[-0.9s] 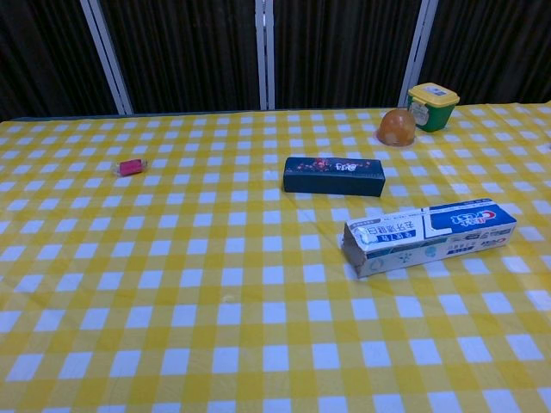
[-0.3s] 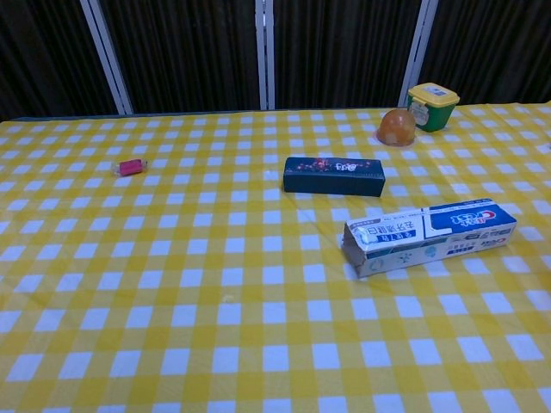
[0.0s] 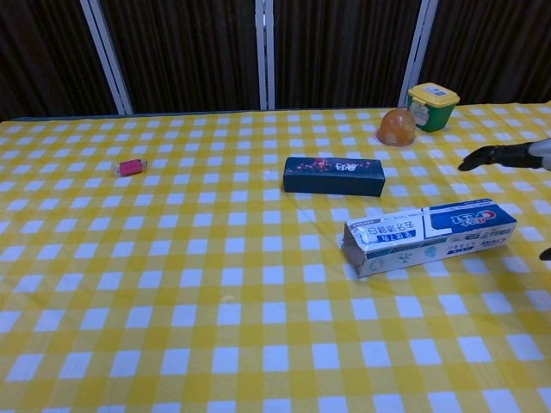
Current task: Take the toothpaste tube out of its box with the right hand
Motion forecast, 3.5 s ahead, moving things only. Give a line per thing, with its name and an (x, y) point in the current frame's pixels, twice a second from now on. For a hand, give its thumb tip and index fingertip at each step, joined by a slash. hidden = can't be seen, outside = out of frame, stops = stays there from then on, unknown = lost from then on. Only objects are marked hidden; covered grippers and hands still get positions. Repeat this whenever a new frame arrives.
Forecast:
white and blue toothpaste box: (430, 237) (430, 236) (437, 225) (467, 127) (478, 33) (475, 8) (498, 64) (467, 187)
blue and white toothpaste tube: hidden hidden hidden hidden hidden (331, 194) (300, 200) (300, 200)
right robot hand: (541, 256)/(459, 168) (442, 257)/(385, 196) (435, 230)/(407, 194) (470, 137)/(430, 101) (503, 46)/(437, 22) outside (521, 68)/(461, 40) (482, 194)/(430, 163)

